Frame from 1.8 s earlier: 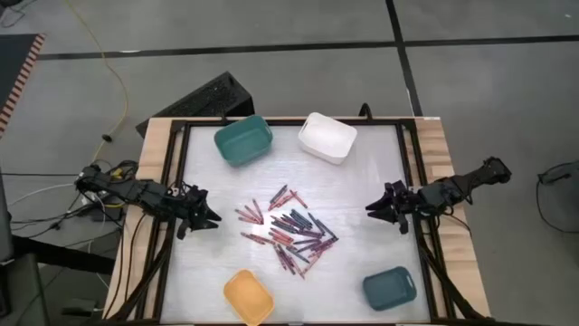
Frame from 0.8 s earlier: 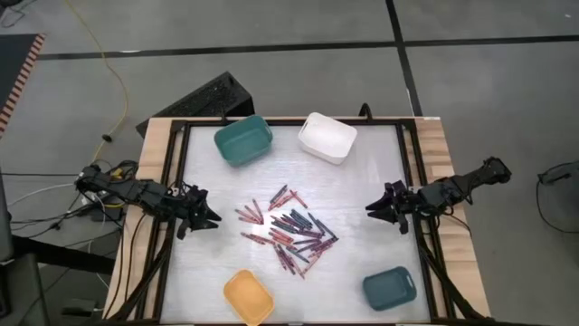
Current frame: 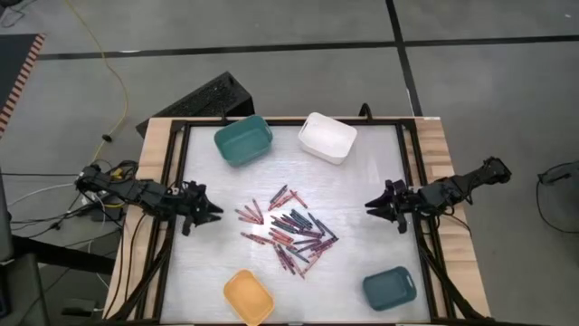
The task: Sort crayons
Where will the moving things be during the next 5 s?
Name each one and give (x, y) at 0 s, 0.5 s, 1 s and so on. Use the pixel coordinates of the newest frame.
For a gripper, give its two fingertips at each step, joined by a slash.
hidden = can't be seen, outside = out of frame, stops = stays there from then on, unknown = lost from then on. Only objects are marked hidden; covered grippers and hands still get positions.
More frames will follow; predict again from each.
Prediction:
blue crayon: (327, 229) (327, 229) (327, 229) (327, 229) (327, 229) hidden hidden hidden hidden (318, 220) (321, 184)
robot's left gripper: (224, 211)/(222, 217) (221, 181)/(223, 186) (220, 175)/(220, 179) (218, 173)/(216, 178) (228, 178)/(229, 188) (236, 192)/(238, 203) (237, 193)/(240, 204) (237, 193)/(239, 205) (236, 193)/(239, 204) (234, 189)/(238, 199) (227, 172)/(235, 181)
robot's right gripper: (363, 213)/(362, 206) (362, 204)/(362, 199) (365, 198)/(364, 191) (368, 186)/(367, 179) (343, 198)/(346, 187) (334, 228)/(337, 217) (328, 230)/(332, 220) (329, 234)/(333, 225) (329, 231)/(333, 224) (333, 225)/(333, 224) (325, 184)/(325, 183)

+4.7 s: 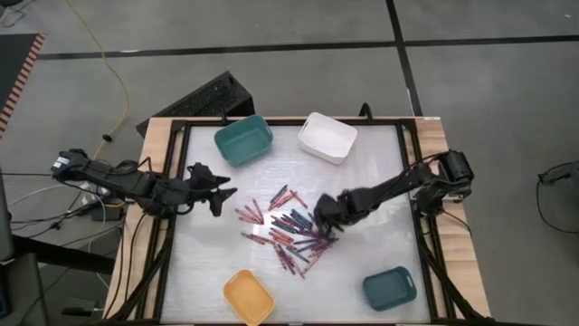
blue crayon: (318, 220) (323, 159) hidden hidden (341, 143) stops
robot's left gripper: (231, 178)/(238, 187) (227, 175)/(235, 182) (228, 178)/(236, 185) (229, 180)/(236, 187) (230, 188)/(236, 196) (238, 195)/(243, 205) (240, 203)/(244, 214) (224, 199)/(226, 211) (219, 200)/(221, 212) stops
robot's right gripper: (328, 213)/(328, 213) (324, 161)/(324, 161) (334, 139)/(334, 138) (327, 143)/(333, 138) (323, 199)/(327, 191) (324, 217)/(329, 210) (317, 223)/(322, 216) (317, 223)/(322, 215) (318, 225)/(322, 217) (321, 219)/(325, 211) (324, 217)/(326, 214)

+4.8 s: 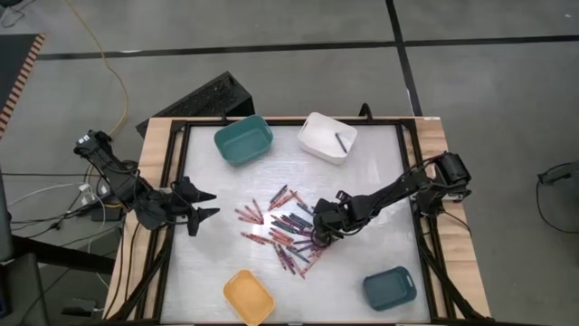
blue crayon: (315, 216) hidden hidden (317, 158) hidden hidden hidden (337, 140) stops
robot's right gripper: (323, 219)/(326, 214) (323, 215)/(324, 215) (313, 208)/(313, 208) (316, 167)/(316, 167) (329, 140)/(329, 140) (331, 137)/(332, 136) (330, 138)/(332, 137) (313, 171)/(314, 169) (308, 203)/(310, 200) (305, 210)/(309, 202) (307, 214)/(310, 206)

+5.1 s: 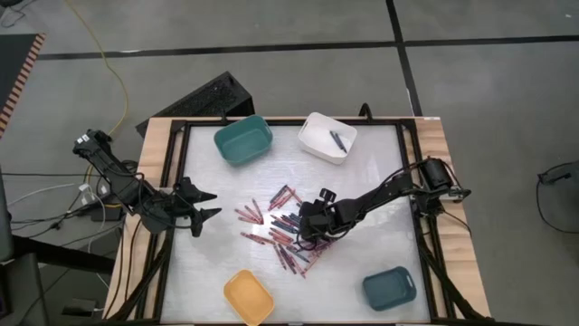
blue crayon: (307, 211) (305, 212) (305, 204) (308, 181) (310, 158) hidden hidden hidden (335, 141) stops
robot's right gripper: (307, 213)/(311, 205) (309, 213)/(310, 209) (308, 211)/(308, 211) (304, 198)/(304, 198) (309, 161)/(309, 161) (321, 137)/(321, 137) (329, 135)/(329, 135) (329, 138)/(332, 136) (307, 173)/(309, 169) (302, 212)/(304, 207) (297, 217)/(299, 213)

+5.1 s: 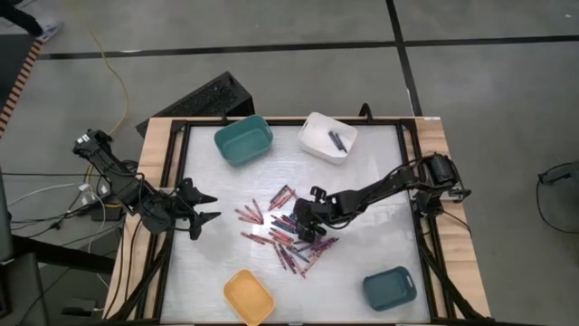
blue crayon: (301, 220) (301, 220) (301, 220) (301, 220) (301, 219) (305, 177) hidden hidden hidden (326, 146) (326, 146)
robot's right gripper: (298, 217)/(299, 213) (298, 217)/(300, 213) (298, 219)/(300, 215) (300, 219)/(301, 216) (301, 215)/(301, 214) (304, 174)/(304, 174) (320, 137)/(320, 137) (326, 137)/(327, 137) (313, 137)/(318, 134) (306, 176)/(309, 172) (294, 192)/(297, 188)

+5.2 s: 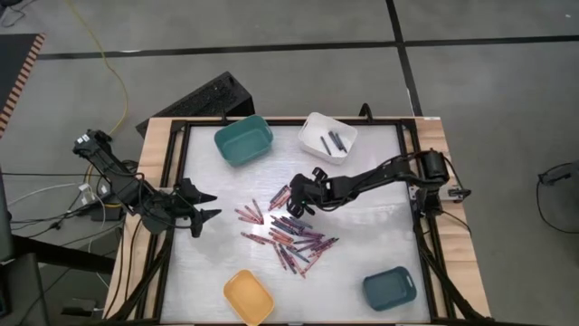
red crayon: (295, 195) (295, 193) (295, 192) (294, 190) (289, 185) (271, 150) (259, 139) hidden hidden (252, 139) (254, 136)
robot's right gripper: (294, 192)/(297, 188) (296, 200)/(299, 195) (301, 200)/(303, 198) (302, 202)/(302, 202) (295, 189)/(295, 189) (276, 157)/(276, 157) (263, 142)/(263, 142) (262, 141)/(265, 139) (270, 159)/(272, 154) (265, 212)/(266, 207) (253, 237)/(254, 232)

